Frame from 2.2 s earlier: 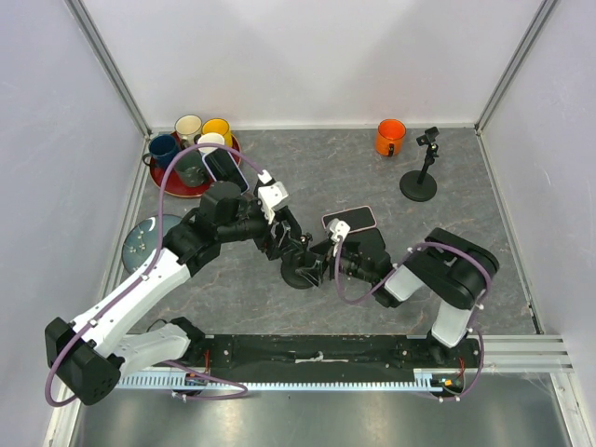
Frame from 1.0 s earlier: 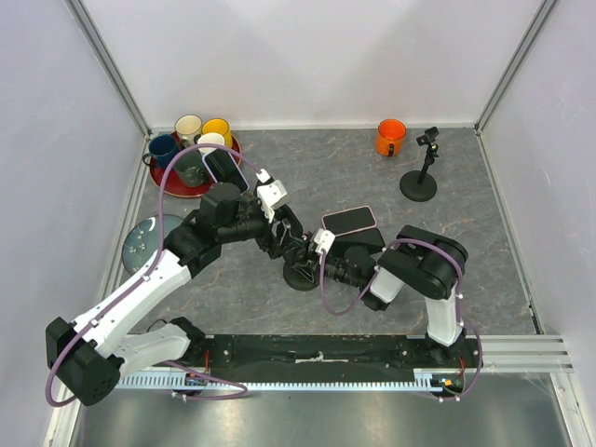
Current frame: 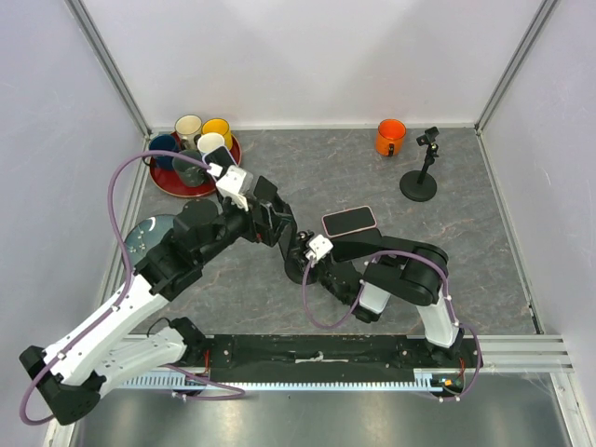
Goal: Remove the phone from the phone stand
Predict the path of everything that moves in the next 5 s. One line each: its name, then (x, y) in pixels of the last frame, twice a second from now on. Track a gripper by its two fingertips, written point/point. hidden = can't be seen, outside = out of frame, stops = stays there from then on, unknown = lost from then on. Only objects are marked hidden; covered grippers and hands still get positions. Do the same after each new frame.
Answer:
black phone: (287, 232) (300, 237) hidden hidden hidden (282, 229) (278, 227) (277, 227) (276, 226) (279, 227) (284, 224)
robot's left gripper: (261, 203)/(290, 216) (275, 217)/(308, 226) (271, 225)/(300, 231) (281, 229)/(298, 232) (284, 226)/(287, 227) (277, 225)/(280, 225) (270, 224)/(272, 226) (269, 225)/(272, 226) (266, 226)/(268, 228) (275, 232)/(278, 233) (271, 228)/(281, 231)

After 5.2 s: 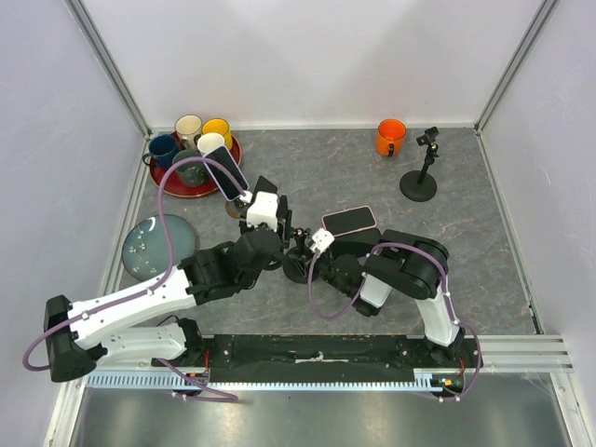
black phone: (286, 223) (291, 215) (291, 213) (292, 210) (288, 210) (279, 213) (271, 218) (272, 221) (276, 223) hidden (270, 220)
robot's left gripper: (264, 229)/(280, 232) (268, 225)/(289, 229) (274, 216)/(293, 220) (280, 210)/(294, 213) (288, 211)/(289, 211) (273, 212)/(274, 213) (269, 216)/(270, 217) (266, 221)/(267, 221) (276, 221)/(277, 222) (276, 219)/(277, 219) (253, 212)/(254, 212)
robot's right gripper: (292, 255)/(296, 251) (296, 250)/(300, 246) (296, 249)/(301, 246) (295, 248)/(299, 245) (293, 248)/(297, 245) (285, 255)/(288, 250) (283, 258)/(286, 254) (282, 262)/(285, 257) (289, 258)/(292, 254) (291, 254)/(295, 250) (296, 247)/(300, 244)

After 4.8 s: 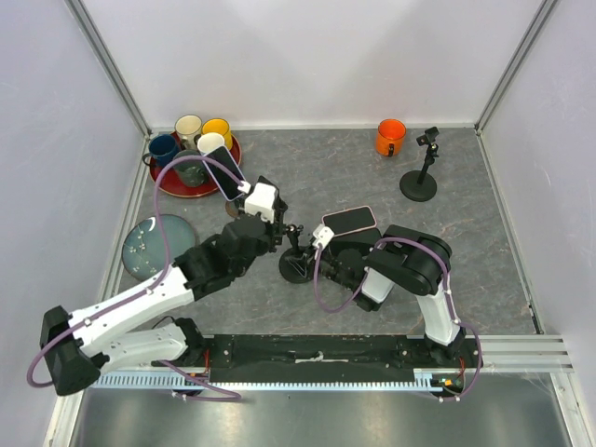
black round-base clamp stand: (295, 255) (302, 240) (304, 241) (304, 241) (319, 238) (394, 195) (468, 206) (467, 191) (450, 198) (450, 202) (452, 204)
black phone: (278, 222) (255, 217) (241, 216) (238, 231) (237, 237) (230, 237) stops
robot's left gripper: (271, 220)/(273, 220) (254, 215)/(255, 215) (239, 216)/(241, 216) (236, 236)/(237, 236) (236, 240)/(238, 240) (229, 238)/(230, 238) stops
robot's right gripper: (289, 257)/(293, 252) (297, 246)/(301, 243) (298, 247)/(301, 243) (299, 248)/(302, 245) (310, 244)/(314, 241) (393, 196)/(398, 196) (463, 210)/(468, 212) (461, 193)/(466, 196) (447, 204)/(452, 206) (450, 201)/(459, 205) (448, 186)/(474, 199)

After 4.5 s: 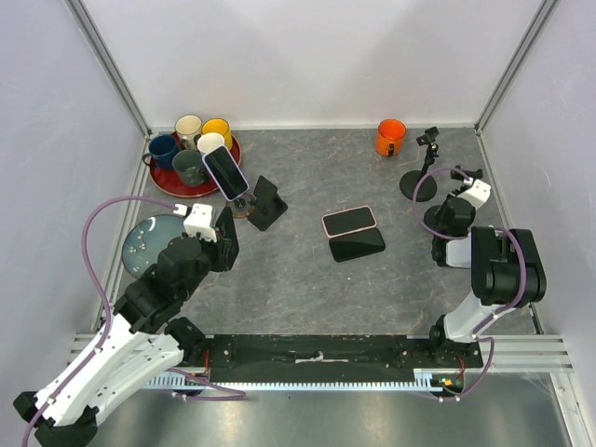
black phone: (227, 238) (229, 238) (234, 238) (246, 235) (259, 232) (263, 232) (261, 229) (245, 224) (319, 232) (377, 257) (385, 266)
robot's left gripper: (226, 239)/(228, 240) (227, 239)/(228, 239) (232, 240)/(234, 240) (250, 238)/(251, 238) (257, 227)/(259, 227) (258, 225)/(259, 225) (258, 227)/(259, 226) (245, 224)/(262, 219) (209, 193)/(241, 196) (199, 199)/(233, 201) (196, 199)/(231, 201)
robot's right gripper: (450, 202)/(458, 206) (448, 187)/(473, 199) (455, 184)/(485, 200) (419, 191)/(451, 200) (311, 233)/(340, 216) (256, 264)/(278, 240) (260, 246)/(272, 236) (267, 240)/(270, 238) (326, 251)/(329, 250) (368, 272)/(370, 273) (374, 279)/(376, 281)

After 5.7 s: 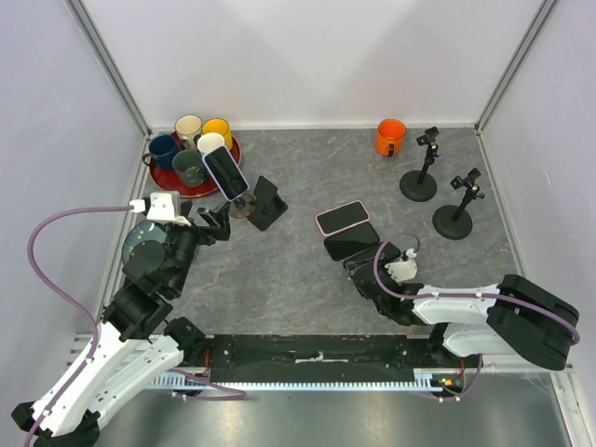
lavender-cased phone: (225, 173) (225, 173) (225, 173) (225, 173) (225, 173) (225, 173) (226, 173) (226, 171) (220, 158) (232, 168) (268, 223)
robot's left gripper: (193, 199)/(228, 200) (191, 199)/(226, 200) (190, 199)/(225, 199) (199, 202)/(233, 198) (195, 185)/(220, 173) (195, 172)/(215, 167) (210, 165)/(219, 165) (216, 162)/(217, 162) (210, 146)/(211, 147) (207, 144)/(210, 144) (267, 220)/(269, 219)
robot's right gripper: (348, 263)/(353, 272) (341, 258)/(357, 278) (347, 273)/(373, 284) (328, 257)/(359, 250) (324, 266)/(352, 253) (316, 276)/(339, 258) (314, 281)/(335, 262) (314, 285)/(335, 265) (314, 286)/(335, 266) (318, 278)/(341, 259) (334, 261)/(361, 245)

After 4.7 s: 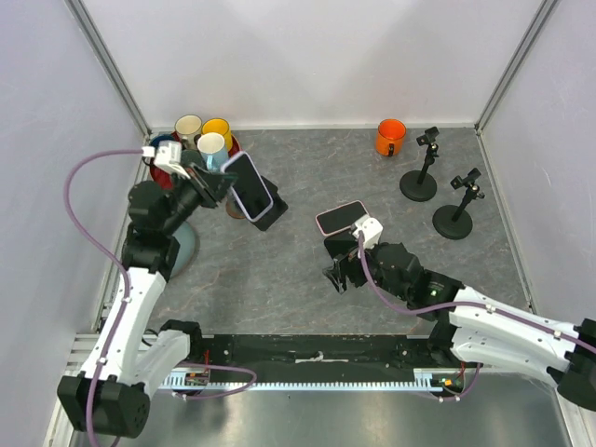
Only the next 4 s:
lavender-cased phone: (248, 186) (283, 250) (303, 268) (316, 267) stops
robot's left gripper: (233, 173)/(235, 173) (277, 243)/(278, 243) (291, 256)/(292, 254) (304, 252)/(305, 250) (306, 257)/(312, 251) (283, 257)/(302, 243) (198, 208)/(221, 191) (85, 218)/(123, 202) (60, 240)/(100, 225)
robot's right gripper: (324, 270)/(348, 251) (339, 258)/(367, 244) (343, 255)/(372, 244) (344, 254)/(374, 243) (345, 254)/(375, 243) (341, 249)/(372, 238) (363, 209)/(397, 207) (459, 182)/(498, 197) (492, 188)/(534, 206)

